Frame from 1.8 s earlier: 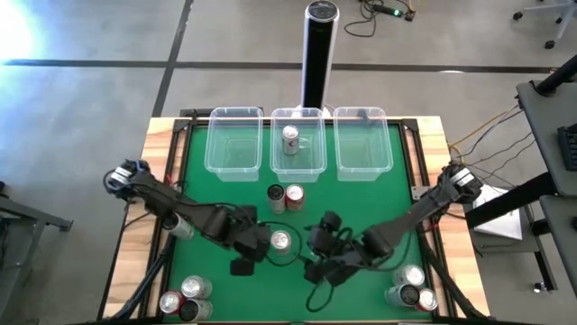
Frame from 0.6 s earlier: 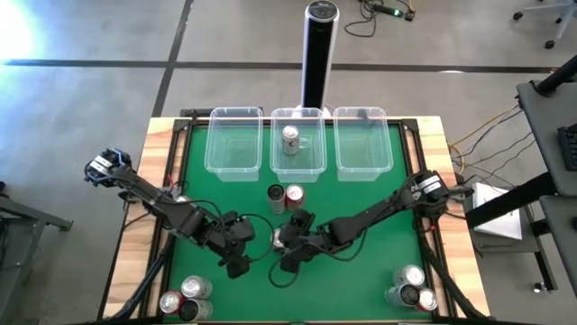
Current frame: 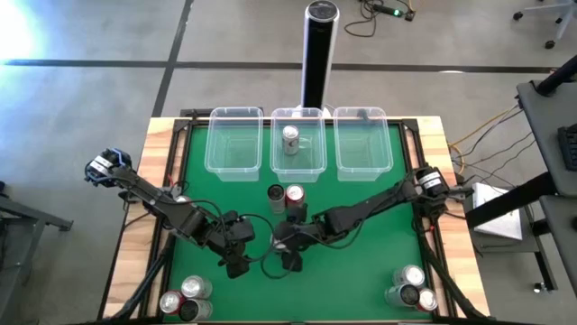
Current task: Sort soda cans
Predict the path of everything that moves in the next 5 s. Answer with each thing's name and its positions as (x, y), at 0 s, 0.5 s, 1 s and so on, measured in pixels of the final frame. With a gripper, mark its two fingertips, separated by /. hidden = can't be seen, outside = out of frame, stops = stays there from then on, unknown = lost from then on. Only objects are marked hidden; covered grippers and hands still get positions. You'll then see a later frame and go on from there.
silver soda can: (281, 244) (281, 244) (279, 242) (281, 166) (295, 139) (295, 147) (294, 153) stops
left gripper: (234, 233)/(219, 264) (236, 230)/(222, 261) (246, 215)/(252, 246) (239, 198)/(248, 219) (229, 178)/(240, 198) (227, 170)/(236, 191) (225, 164)/(234, 186) stops
right gripper: (282, 230)/(279, 256) (283, 235)/(280, 254) (281, 232)/(280, 252) (284, 157)/(282, 177) (297, 131)/(295, 150) (297, 138)/(295, 157) (296, 144)/(294, 163) (295, 144)/(292, 164) (293, 140)/(289, 165) (282, 145)/(278, 174) (281, 174)/(277, 204)

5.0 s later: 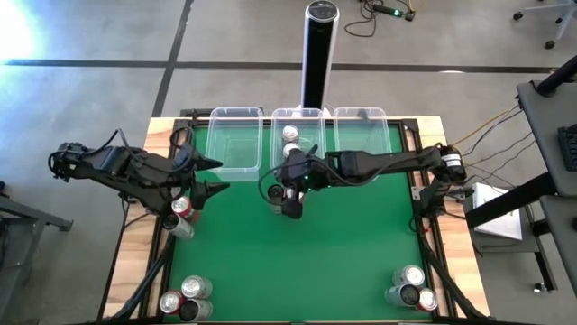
slim silver can with black top: (277, 199) (277, 199) (277, 199) (277, 199) (277, 198) (276, 198) (268, 192) (282, 168) (339, 128) (362, 124) (359, 129)
right gripper: (281, 174)/(277, 204) (280, 179)/(275, 209) (278, 182)/(273, 211) (278, 185)/(273, 210) (278, 188)/(275, 208) (278, 188)/(274, 207) (270, 182)/(267, 201) (284, 157)/(281, 177) (340, 119)/(338, 138) (362, 115)/(361, 134) (358, 121)/(358, 140)

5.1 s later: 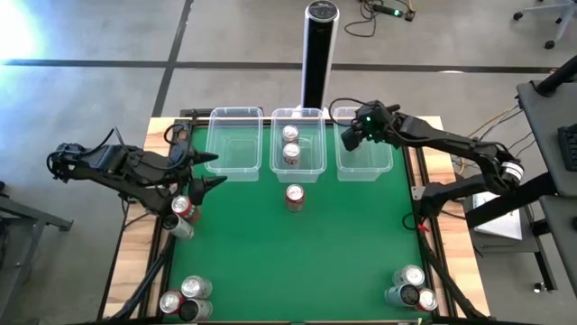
left gripper: (219, 156)/(228, 178) (218, 156)/(228, 176) (216, 155)/(227, 174) (222, 152)/(231, 172) (237, 156)/(240, 179) (258, 186)/(248, 216) (256, 211)/(243, 243) (267, 214)/(255, 246) (271, 209)/(263, 242) (272, 205)/(268, 237) (269, 205)/(265, 237)
right gripper: (357, 123)/(356, 141) (354, 122)/(353, 142) (351, 122)/(349, 143) (355, 112)/(348, 136) (343, 129)/(331, 149) (338, 186)/(326, 210) (356, 240)/(344, 265) (395, 281)/(385, 308) (398, 283)/(390, 310) (400, 283)/(394, 309) (399, 286)/(398, 306)

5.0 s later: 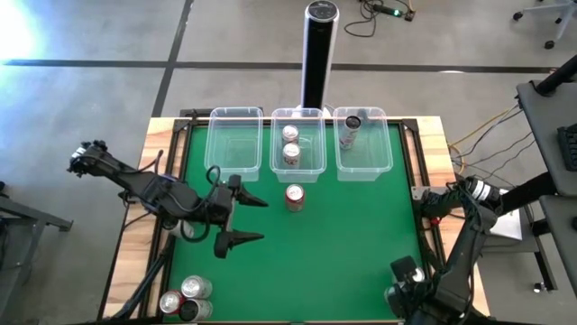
slim silver can with black top: (402, 295) (395, 305) (356, 256) (341, 181) (362, 123) (373, 144) (365, 138) stops
left gripper: (269, 205)/(265, 237) (250, 190)/(244, 221) (249, 188)/(244, 219) (250, 181)/(247, 210) (251, 157)/(250, 184) (245, 140)/(252, 166) (247, 136)/(257, 162) (247, 145)/(256, 170) (230, 164)/(236, 190) (188, 200)/(187, 227) (182, 207)/(181, 233)
right gripper: (399, 286)/(398, 306) (396, 295)/(394, 315) (356, 246)/(358, 266) (342, 171)/(347, 190) (365, 113)/(369, 132) (371, 134)/(376, 153) (364, 128)/(367, 147) (362, 124)/(364, 145) (361, 119)/(365, 146) (369, 112)/(365, 138) (366, 115)/(363, 141)

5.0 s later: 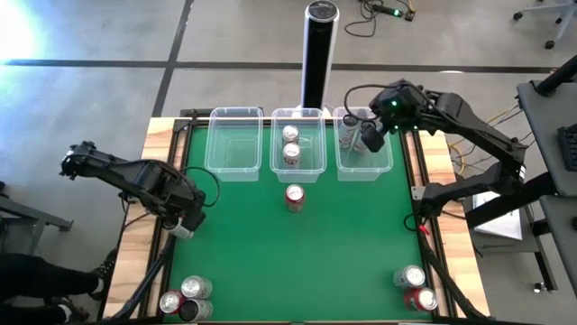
slim silver can with black top: (179, 227) (179, 227) hidden hidden (227, 225) (271, 229) (290, 227) (292, 228) (291, 228) hidden (283, 240)
left gripper: (182, 207)/(181, 233) (179, 210)/(175, 236) (181, 217)/(176, 236) (184, 218)/(178, 236) (228, 216)/(220, 233) (275, 220)/(266, 237) (293, 220)/(286, 238) (295, 221)/(288, 238) (292, 222)/(285, 242) (285, 225)/(275, 252) (262, 230)/(250, 262)
right gripper: (366, 115)/(363, 141) (366, 115)/(363, 141) (366, 115)/(363, 141) (366, 115)/(363, 141) (361, 120)/(357, 145) (346, 138)/(343, 167) (361, 188)/(361, 216) (364, 209)/(364, 236) (359, 218)/(359, 246) (342, 225)/(340, 253) (303, 228)/(299, 257)

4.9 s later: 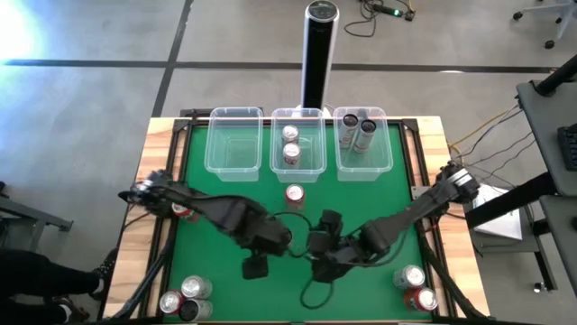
slim silver can with black top: (283, 240) (283, 240) (283, 240) (283, 240) (283, 240) (291, 229) (326, 181) (350, 150) stops
left gripper: (270, 229)/(261, 260) (232, 232)/(210, 268) (229, 232)/(210, 267) (224, 228)/(205, 261) (221, 223)/(202, 255) (232, 208)/(234, 238) (242, 194)/(249, 220) (248, 190)/(253, 215) (247, 191)/(253, 214) (227, 200)/(235, 222) (204, 242)/(192, 267)
right gripper: (309, 228)/(305, 257) (280, 226)/(275, 255) (279, 226)/(275, 254) (281, 228)/(278, 252) (283, 231)/(280, 250) (293, 220)/(290, 239) (327, 172)/(326, 191) (351, 141)/(350, 160) (351, 140)/(350, 160) (351, 137)/(348, 161) (350, 132)/(346, 159)

